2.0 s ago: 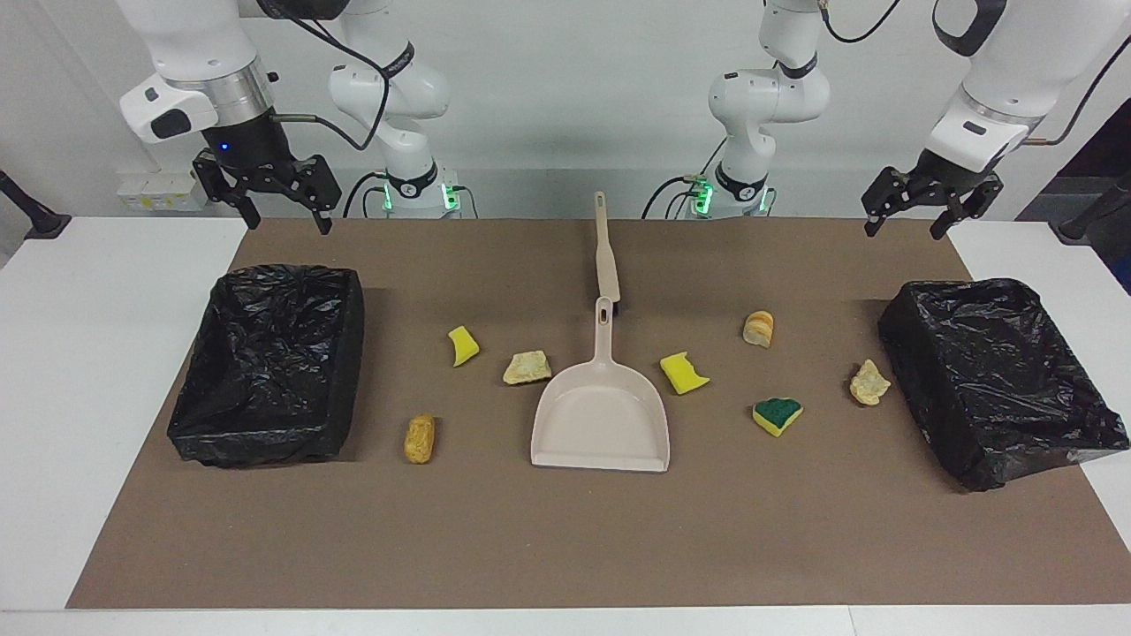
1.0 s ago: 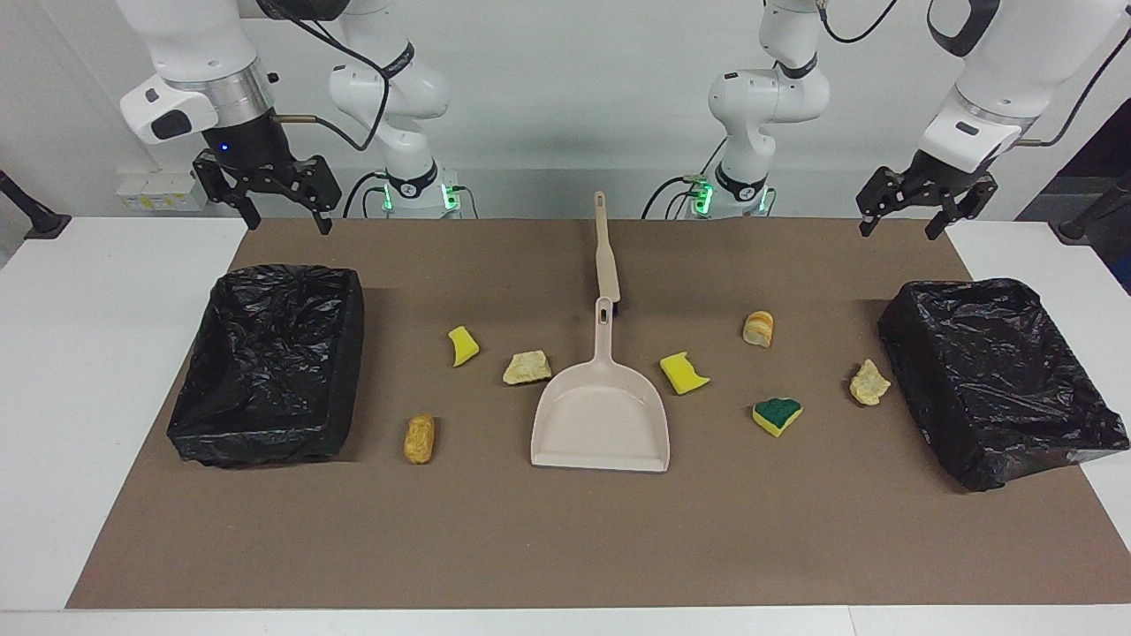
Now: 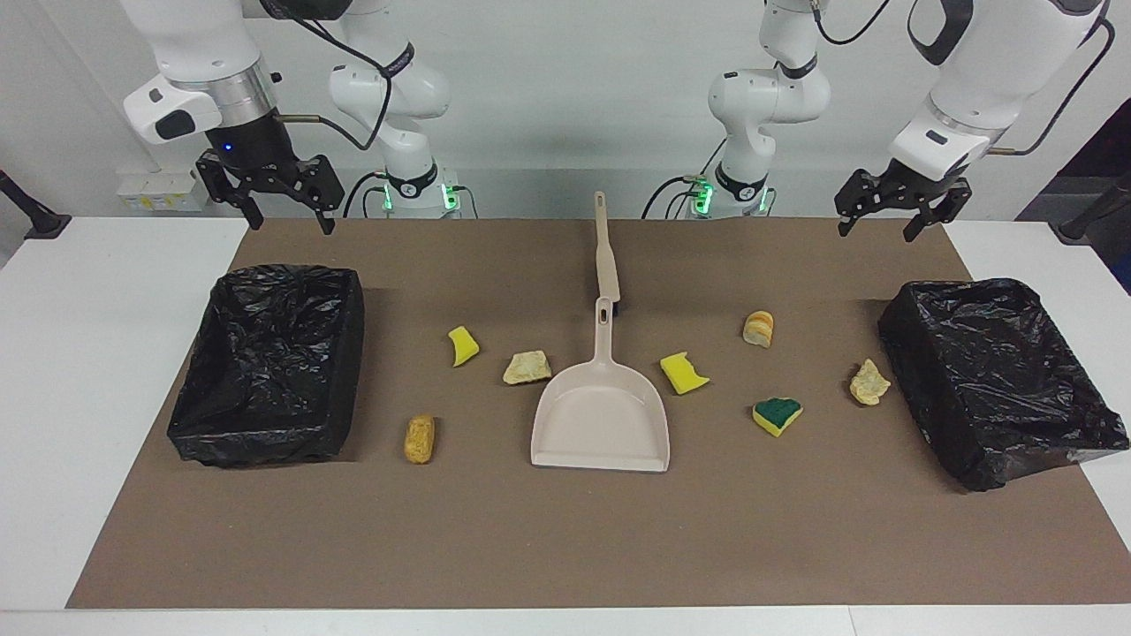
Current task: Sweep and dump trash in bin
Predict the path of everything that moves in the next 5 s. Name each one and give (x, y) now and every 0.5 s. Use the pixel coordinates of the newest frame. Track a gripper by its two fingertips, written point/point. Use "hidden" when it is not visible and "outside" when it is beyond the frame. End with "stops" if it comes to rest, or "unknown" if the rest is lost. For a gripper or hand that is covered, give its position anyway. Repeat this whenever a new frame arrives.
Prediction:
beige hand brush: (606, 256) (606, 256) (606, 256) (606, 256) (606, 256) (614, 259) (644, 268) (691, 285) (797, 327) (877, 364) (872, 378)
robot's left gripper: (847, 232)/(907, 236) (758, 252)/(814, 258) (669, 248)/(720, 255) (606, 240)/(649, 248) (582, 229)/(622, 235) (591, 235)/(611, 237) (605, 230)/(617, 229) (670, 251)/(682, 249) (774, 294)/(786, 291) (859, 336)/(873, 333) (852, 347)/(865, 344)
robot's right gripper: (261, 225)/(327, 230) (259, 227)/(325, 232) (259, 227)/(325, 232) (259, 228)/(325, 232) (265, 228)/(332, 232) (271, 231)/(338, 235) (378, 284)/(442, 291) (506, 309)/(564, 313) (580, 324)/(632, 328) (566, 344)/(613, 347) (576, 343)/(603, 344)

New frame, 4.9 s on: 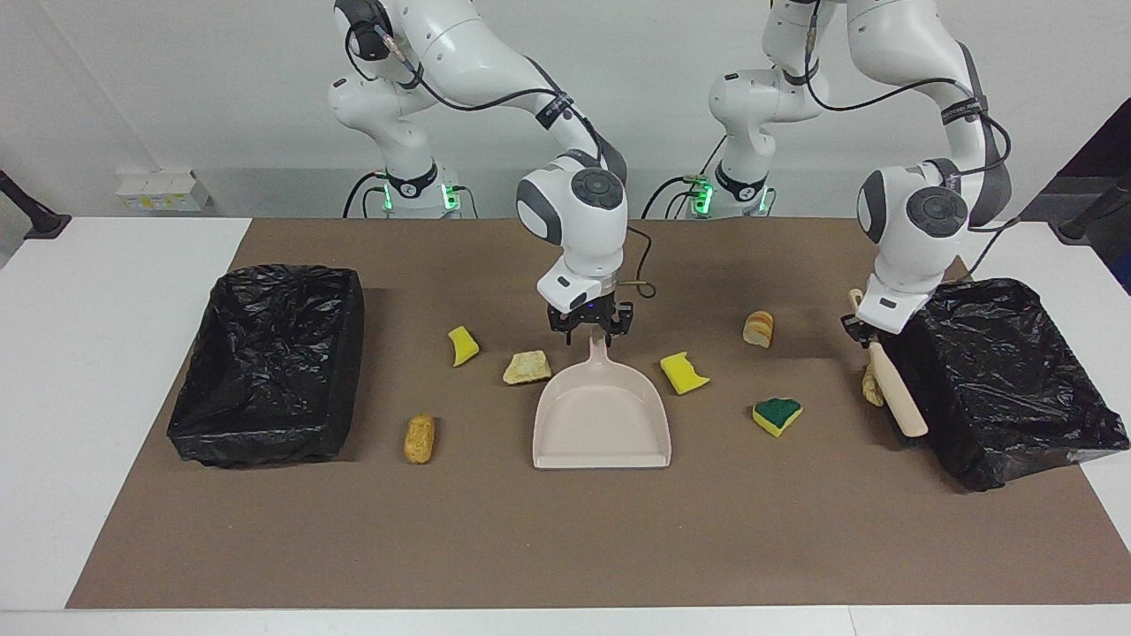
beige dustpan: (601, 410) (597, 405) (615, 402) (600, 390) (591, 370) (593, 368) (604, 373) (611, 373) (616, 371) (621, 366) (626, 359)
beige hand brush: (892, 376) (817, 381) (858, 385) (846, 388) (804, 391) (767, 385) (718, 368) (652, 345) (694, 336) (755, 311) (772, 293)
yellow sponge piece: (682, 371) (682, 371) (682, 371) (682, 371) (682, 371) (682, 371) (672, 369) (608, 355) (604, 361) (607, 356) (608, 348)
green and yellow sponge: (776, 415) (776, 415) (763, 421) (760, 422) (752, 422) (737, 420) (692, 404) (622, 385) (628, 390) (633, 384) (638, 376)
pale bread chunk: (877, 383) (813, 383) (792, 388) (788, 389) (769, 383) (741, 374) (698, 358) (628, 337) (624, 340) (625, 335) (629, 327)
robot's left gripper: (866, 345)/(880, 343) (797, 348)/(811, 347) (826, 347)/(840, 345) (832, 349)/(845, 348) (785, 355)/(798, 355) (757, 349)/(770, 351) (718, 334)/(731, 337) (647, 309)/(659, 312) (670, 303)/(682, 302) (744, 296)/(752, 289) (740, 274)/(748, 267)
robot's right gripper: (569, 342)/(606, 345) (585, 341)/(602, 341) (574, 342)/(591, 336) (532, 348)/(543, 336) (521, 352)/(525, 337) (529, 356)/(531, 341) (541, 369)/(542, 354) (548, 367)/(549, 353) (552, 372)/(551, 357) (556, 372)/(554, 357) (561, 361)/(560, 346)

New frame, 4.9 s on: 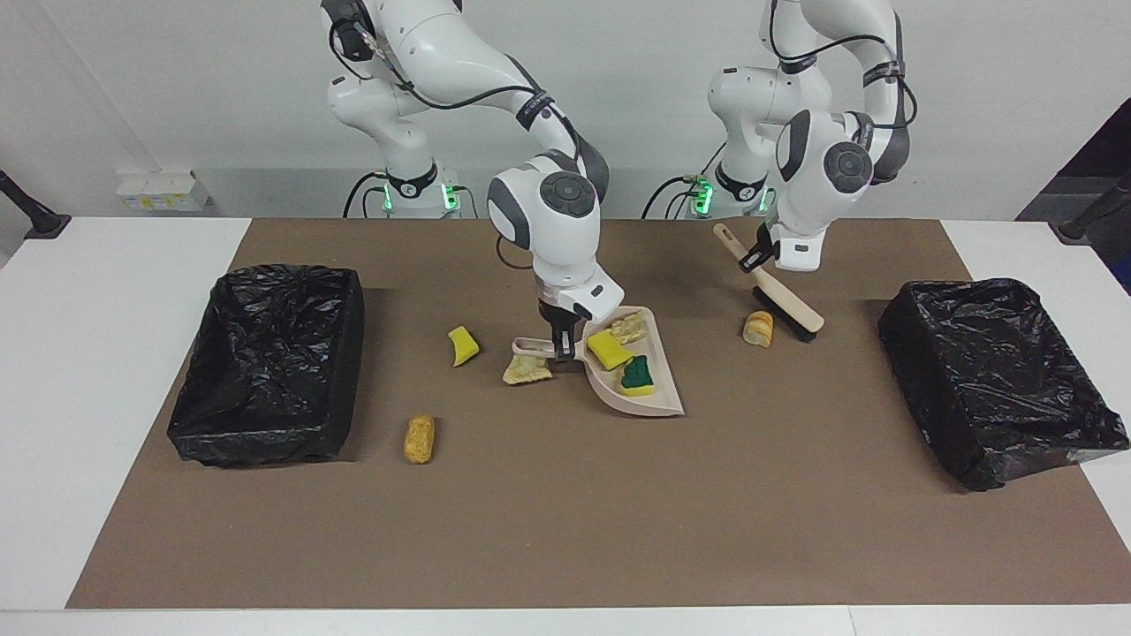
beige dustpan: (626, 359) (627, 358) (627, 357) (627, 357) (611, 360) (569, 358) (451, 347) (312, 338) (250, 320) (252, 318) (238, 311)
beige hand brush: (778, 291) (728, 306) (681, 319) (675, 329) (735, 334) (762, 333) (703, 309) (642, 272) (627, 261) stops
yellow sponge piece: (608, 348) (610, 347) (611, 346) (605, 348) (591, 350) (552, 347) (438, 334) (299, 324) (237, 306) (262, 307) (292, 312)
green and yellow sponge: (638, 376) (639, 374) (639, 373) (634, 382) (618, 387) (577, 387) (458, 378) (308, 370) (244, 350) (261, 352) (275, 353)
pale bread chunk: (629, 327) (630, 325) (631, 323) (629, 323) (618, 326) (584, 324) (480, 311) (353, 304) (289, 290) (305, 299) (323, 314)
golden bread roll piece: (758, 329) (714, 344) (664, 355) (643, 357) (630, 361) (593, 360) (483, 349) (345, 342) (280, 324) (302, 332) (329, 346)
robot's left gripper: (745, 272)/(753, 265) (707, 283)/(718, 280) (657, 289)/(668, 289) (657, 299)/(669, 298) (718, 313)/(730, 311) (745, 299)/(757, 297) (684, 274)/(696, 272) (625, 239)/(637, 238) (611, 231)/(622, 230) (606, 236)/(630, 233) (641, 262)/(681, 254)
robot's right gripper: (560, 362)/(559, 347) (564, 359)/(562, 345) (565, 359)/(563, 345) (566, 359)/(564, 345) (565, 361)/(564, 347) (507, 354)/(508, 338) (372, 339)/(377, 323) (221, 324)/(231, 308) (153, 296)/(163, 281) (178, 292)/(186, 276) (166, 277)/(174, 262)

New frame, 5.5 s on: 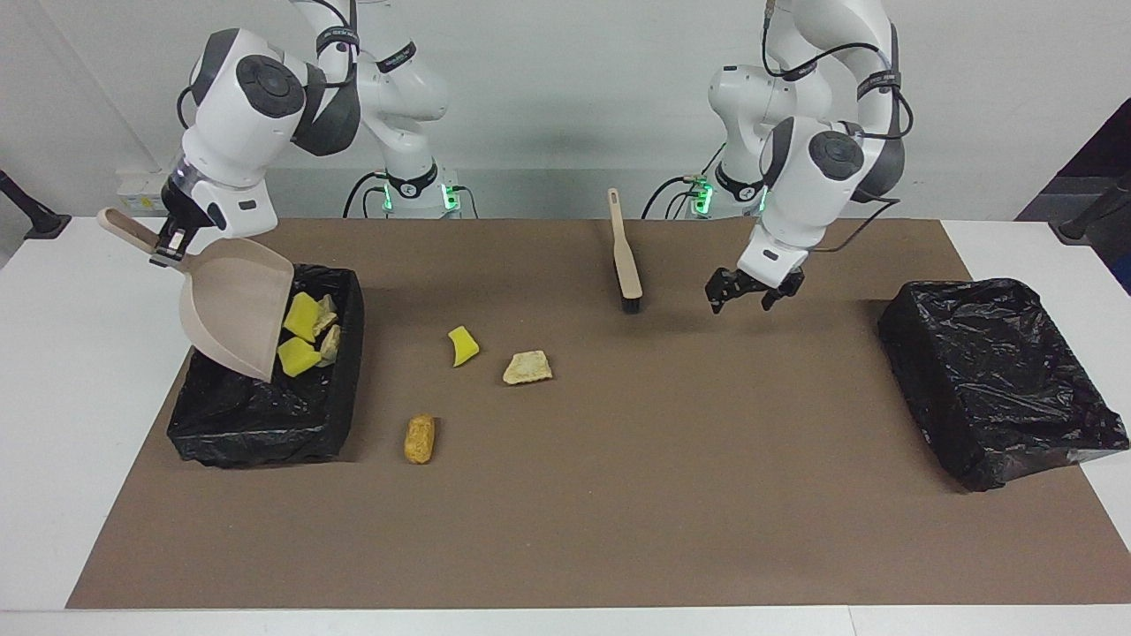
beige dustpan: (228, 299) (241, 304) (287, 320) (400, 363) (500, 417) (592, 449) (647, 444) (657, 437) stops
robot's left gripper: (718, 312)/(764, 308) (805, 317)/(857, 319) (842, 284)/(900, 288) (851, 277)/(911, 280) (852, 278)/(912, 281) (852, 278)/(912, 281) (850, 278)/(910, 282) (848, 279)/(908, 282) (848, 279)/(907, 283) (838, 302)/(897, 307) (748, 356)/(804, 363)
robot's right gripper: (158, 261)/(165, 245) (145, 252)/(153, 236) (199, 275)/(213, 261) (342, 293)/(362, 284) (463, 339)/(484, 335) (579, 376)/(598, 375) (630, 367)/(648, 365) (636, 366)/(653, 365) (632, 367)/(657, 365) (603, 367)/(660, 364) (460, 334)/(523, 341)

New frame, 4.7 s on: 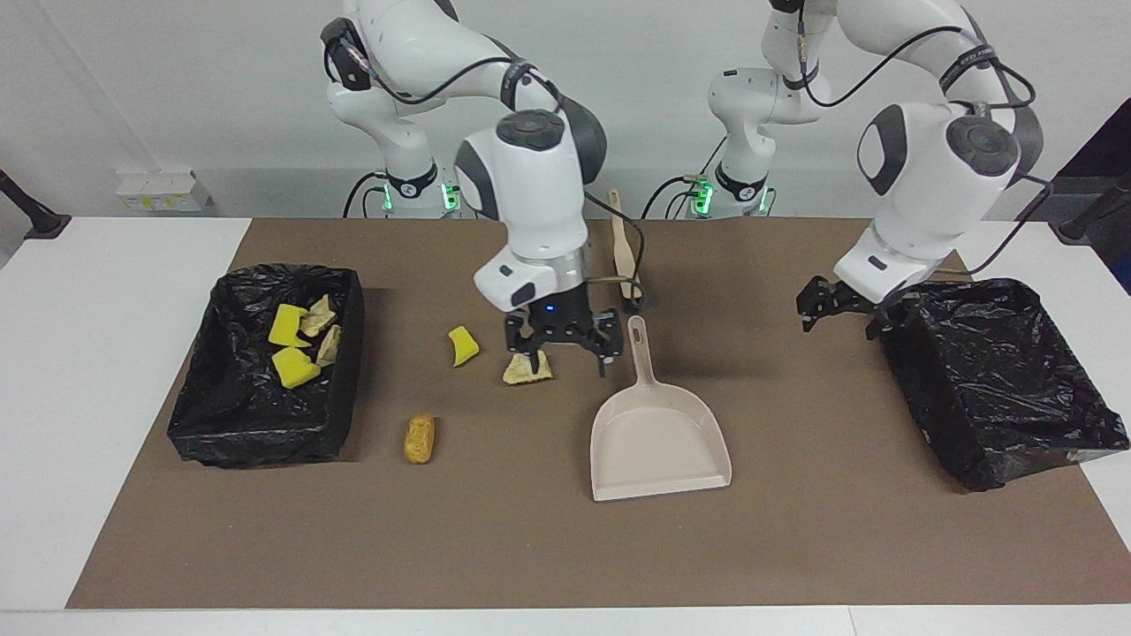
beige dustpan: (657, 436) (657, 436) (657, 436) (657, 436) (657, 436) (658, 438) (681, 450) (774, 450) (797, 414) (790, 390) (786, 387)
robot's left gripper: (811, 327)/(869, 334) (695, 364)/(747, 367) (623, 363)/(671, 363) (623, 367)/(664, 366) (629, 364)/(661, 363) (638, 359)/(654, 359) (681, 372)/(698, 375) (798, 366)/(816, 374) (858, 356)/(872, 369) stops
robot's right gripper: (538, 370)/(599, 373) (409, 285)/(474, 293) (343, 233)/(410, 239) (339, 226)/(403, 230) (342, 215)/(405, 219) (335, 220)/(400, 224) (337, 223)/(402, 226) (391, 207)/(454, 204) (499, 173)/(553, 170) (577, 188)/(622, 186) (601, 213)/(641, 210)

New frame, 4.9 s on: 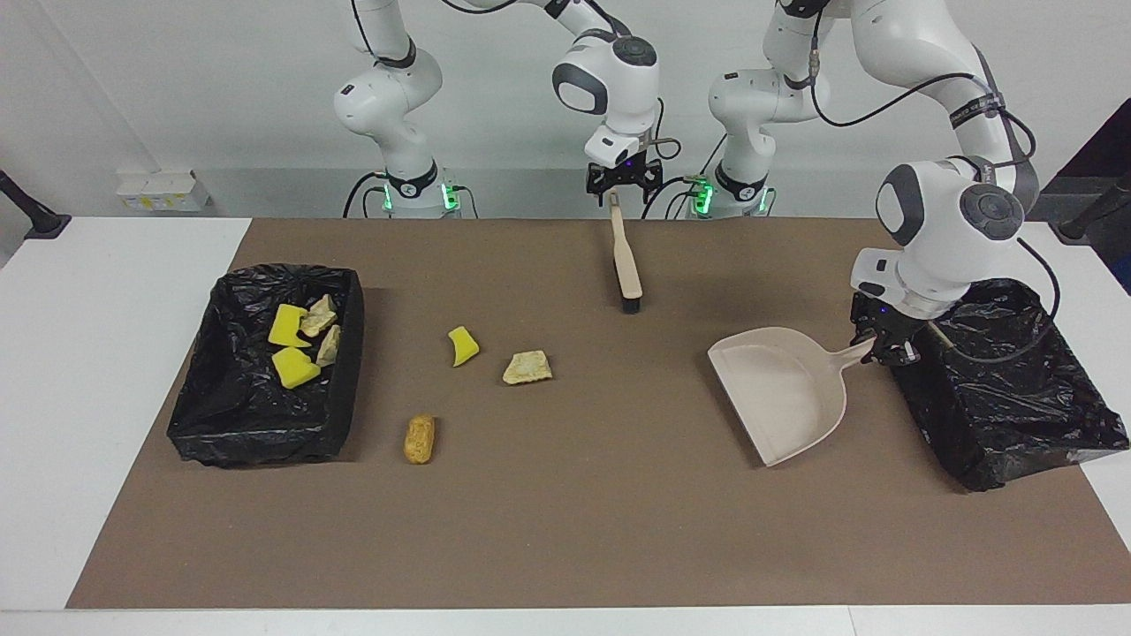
beige dustpan: (786, 387) (786, 387) (785, 389) (773, 392) (710, 391) (662, 380) (657, 369) (653, 365) stops
beige hand brush: (626, 260) (626, 260) (621, 260) (582, 287) (509, 330) (419, 404) (383, 425) (447, 398) (486, 367) (433, 330) (457, 340)
orange-brown nugget: (419, 438) (419, 438) (419, 438) (419, 438) (419, 438) hidden (425, 436) (481, 416) (526, 399) stops
robot's left gripper: (858, 347)/(868, 361) (858, 348)/(868, 362) (857, 349)/(867, 363) (847, 353)/(857, 368) (771, 350)/(779, 364) (727, 340)/(734, 353) (718, 328)/(726, 341) (716, 324)/(724, 337) stops
robot's right gripper: (602, 205)/(643, 203) (598, 217)/(633, 214) (609, 220)/(620, 219) (586, 242)/(598, 242) (513, 284)/(527, 284) (417, 343)/(432, 343) (380, 365)/(395, 364) (450, 341)/(463, 339) (477, 311)/(491, 310) (424, 266)/(437, 266) (440, 271)/(452, 272)

